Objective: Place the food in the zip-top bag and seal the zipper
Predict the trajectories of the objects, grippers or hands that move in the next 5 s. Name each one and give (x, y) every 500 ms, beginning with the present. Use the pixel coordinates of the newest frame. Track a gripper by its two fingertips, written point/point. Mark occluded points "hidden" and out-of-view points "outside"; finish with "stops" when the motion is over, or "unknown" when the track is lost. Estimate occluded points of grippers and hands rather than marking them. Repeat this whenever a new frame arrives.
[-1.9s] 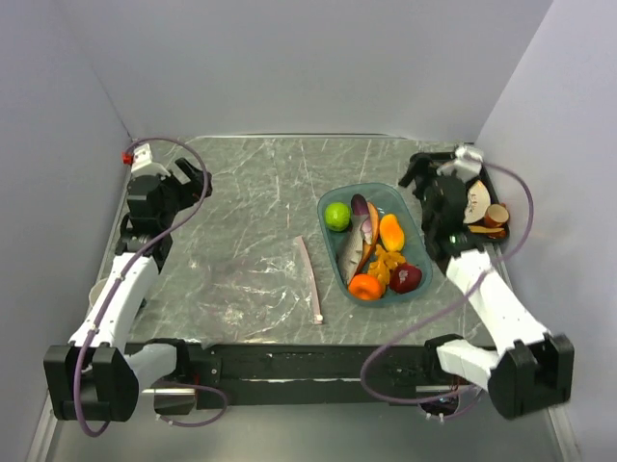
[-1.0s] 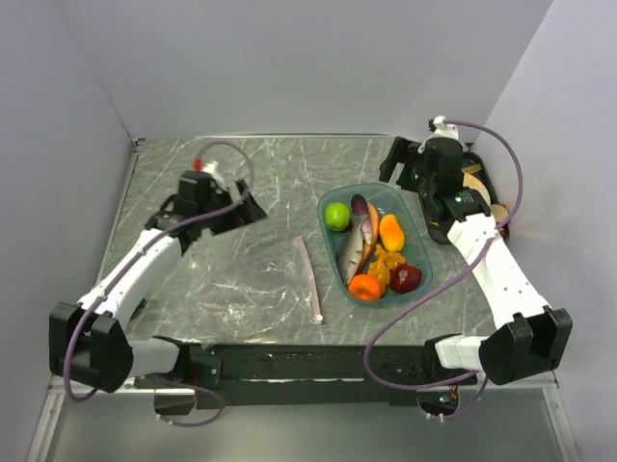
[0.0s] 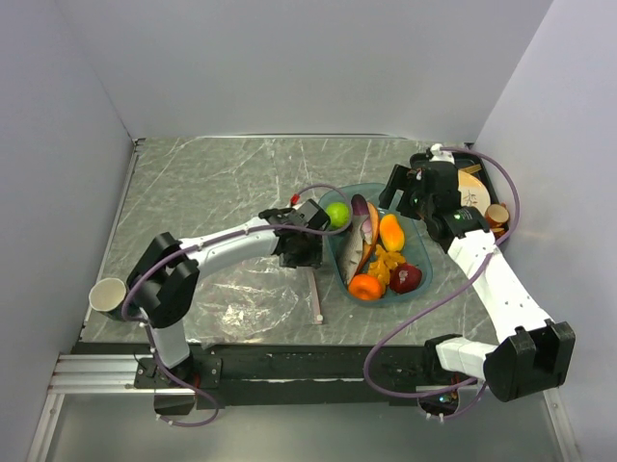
clear zip-top bag: (254, 289) (254, 289) (246, 283) (239, 270) (243, 259) (243, 258) (241, 258) (241, 258) (241, 258) (241, 257) (246, 248)
robot's left gripper: (296, 266)/(316, 266) (306, 269)/(312, 269) (297, 256)/(297, 256) (290, 227)/(290, 227) (286, 227)/(303, 233) (296, 240)/(312, 240) (293, 238)/(311, 236) (288, 234)/(303, 231) (282, 241)/(297, 239) (289, 242)/(289, 241) (298, 224)/(298, 224)
robot's right gripper: (382, 196)/(413, 205) (386, 196)/(417, 205) (386, 197)/(416, 206) (380, 202)/(410, 212) (384, 199)/(413, 210) (389, 198)/(418, 209) (394, 196)/(422, 208) (393, 196)/(421, 208) (391, 197)/(418, 209) (390, 198)/(417, 210) (373, 217)/(394, 230)

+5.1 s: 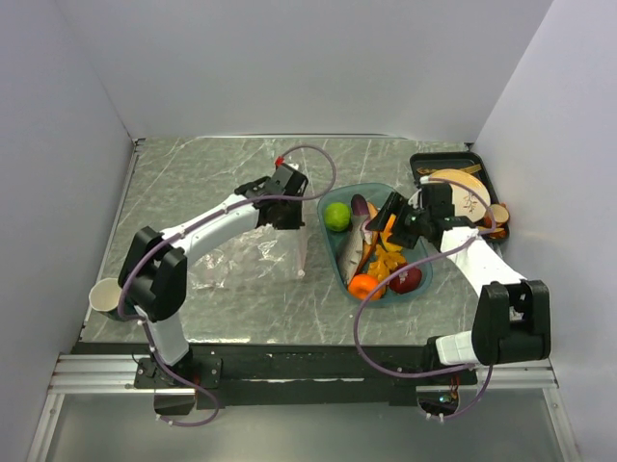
clear zip-top bag: (247, 246) (246, 248) (247, 247) (245, 240) (241, 239) (239, 239) (238, 239) (234, 239) (231, 240) stops
robot's left gripper: (298, 227)/(298, 227) (299, 237)/(299, 237) (298, 234)/(298, 234) (291, 221)/(291, 221) (283, 220)/(283, 220) (282, 221)/(282, 221) (278, 221)/(278, 221) (248, 211)/(248, 211) (261, 220)/(261, 220) (267, 222)/(267, 222) (269, 224)/(269, 224)
robot's right gripper: (366, 227)/(385, 239) (350, 235)/(363, 243) (316, 219)/(326, 222) (301, 226)/(311, 230) (297, 226)/(308, 229) (291, 224)/(302, 227) (289, 229)/(289, 229) (288, 230)/(288, 230) (300, 219)/(315, 222) (348, 218)/(364, 226) (359, 221)/(370, 226)

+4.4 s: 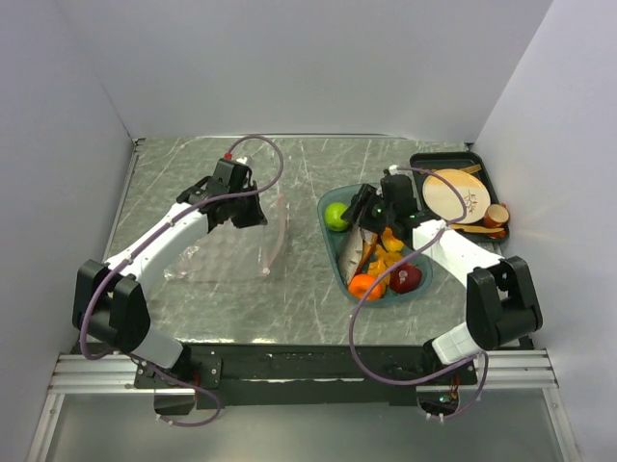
clear zip-top bag: (228, 241) (229, 241) (229, 241) (229, 242) (230, 242) (232, 241) (239, 238) (243, 233) stops
grey toy fish: (353, 249) (353, 249) (353, 249) (352, 249) (352, 243) (351, 229) (322, 214) (320, 201) (318, 196) (300, 209) (289, 224)
robot's left gripper: (266, 222)/(266, 222) (269, 224)/(269, 224) (269, 224)/(269, 224) (270, 225)/(270, 225) (270, 225)/(270, 225) (273, 223)/(273, 223) (280, 220)/(280, 220) (282, 212)/(282, 212) (282, 218)/(282, 218) (283, 217)/(283, 217) (283, 211)/(283, 211)
robot's right gripper: (342, 216)/(358, 223) (358, 222)/(370, 228) (355, 223)/(362, 225) (351, 225)/(359, 229) (353, 226)/(353, 226) (359, 199)/(359, 199) (336, 191)/(336, 191) (337, 179)/(337, 179) (338, 172)/(338, 172) (311, 185)/(311, 185) (299, 196)/(299, 196)

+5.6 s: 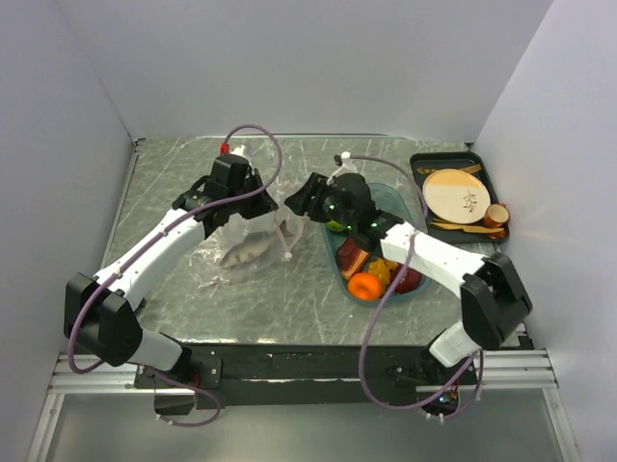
clear zip-top bag: (246, 235) (245, 235) (243, 235) (228, 232) (229, 238) stops
grey toy fish: (251, 248) (249, 249) (247, 249) (222, 252) (214, 257) stops
red and orange meat slab: (360, 242) (360, 242) (360, 242) (360, 242) (360, 242) (360, 242) (360, 242) (359, 241) (356, 239) (359, 233) (364, 225)
purple eggplant: hidden (362, 218) hidden (362, 218) (362, 218) (362, 218) (362, 218) (362, 218) (359, 217) (351, 209) (352, 215)
robot's left gripper: (277, 206)/(277, 206) (275, 205)/(275, 205) (274, 204)/(274, 204) (235, 192)/(235, 192) (255, 213)/(255, 213) stops
robot's right gripper: (287, 200)/(302, 204) (305, 214)/(316, 219) (296, 230)/(296, 230) (263, 220)/(263, 220) (291, 238)/(302, 239) (343, 215)/(357, 219) (355, 245)/(368, 250) (353, 260)/(366, 266) (350, 258)/(353, 259) (353, 242)/(353, 242) (363, 250)/(363, 250)

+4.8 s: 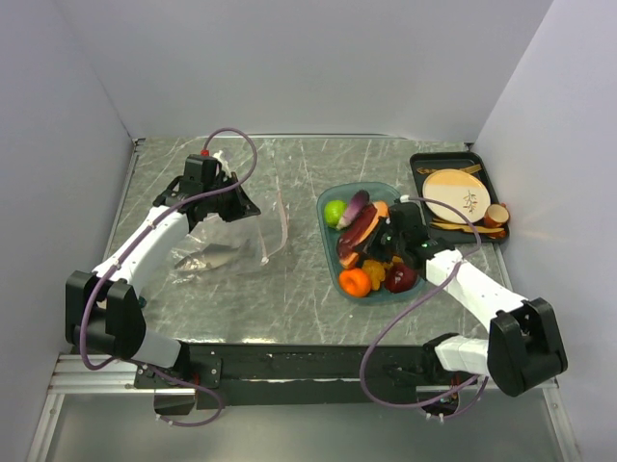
clear zip-top bag: (228, 239) (228, 239) (229, 239) (231, 239) (239, 239) (243, 243) (247, 241) (251, 234) (250, 230) (249, 227) (246, 227)
grey toy fish: (211, 257) (211, 257) (212, 257) (215, 256) (220, 255) (224, 255) (233, 250) (239, 247) (237, 246) stops
red and orange meat slab: (361, 234) (372, 208) (325, 221) (308, 242) (295, 252) (290, 245) (283, 235) (269, 242) (266, 234) (265, 232) (261, 232)
purple eggplant: (352, 210) (354, 225) (356, 225) hidden hidden (356, 225) stops
robot's left gripper: (259, 211)/(259, 211) (259, 211)/(259, 211) (258, 209)/(258, 209) (260, 208)/(260, 208) (273, 216)/(273, 216) (277, 233)/(277, 233) (287, 228)/(287, 228) (287, 218)/(287, 218) (281, 207)/(281, 207) (280, 204)/(280, 204) (274, 205)/(274, 205)
robot's right gripper: (356, 249)/(356, 249) (368, 234)/(368, 234) (336, 240)/(336, 240) (322, 267)/(322, 267) (314, 267)/(314, 267) (302, 252)/(302, 251) (290, 238)/(291, 238) (282, 231)/(293, 231) (313, 224)/(324, 225) (304, 230)/(313, 232) (304, 233)/(305, 234)

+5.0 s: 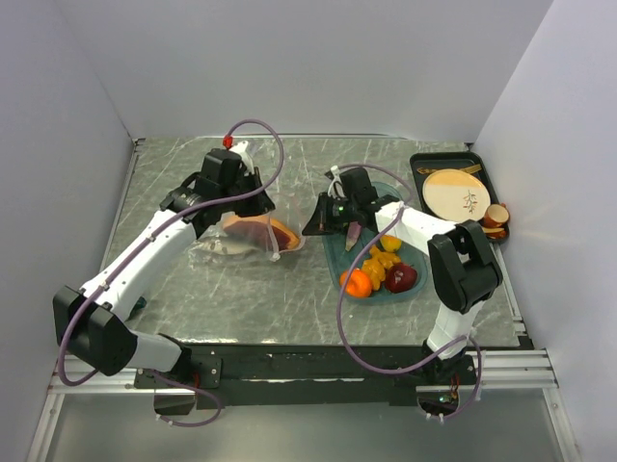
clear zip-top bag: (246, 227) (241, 216) (266, 196) (220, 227) (222, 254) (229, 250) (233, 248) stops
grey toy fish: (233, 245) (232, 235) (267, 214) (201, 257) (204, 285) (206, 281) stops
red and orange meat slab: (260, 232) (245, 218) (272, 209) (212, 244) (218, 266) (220, 264) stops
robot's left gripper: (273, 206)/(273, 206) (254, 186)/(254, 186) (227, 173)/(227, 173) (205, 127)/(205, 127) (241, 229)/(241, 229) (249, 214)/(249, 214) (256, 216)/(256, 216) (259, 217)/(259, 217) stops
robot's right gripper: (303, 233)/(303, 233) (274, 189)/(274, 189) (266, 179)/(266, 179) (233, 195)/(233, 195) (271, 237)/(271, 237) (295, 234)/(297, 234) (335, 209)/(352, 212) (356, 257)/(379, 264) (347, 275)/(369, 281) (345, 282)/(367, 286) (344, 270)/(366, 273)

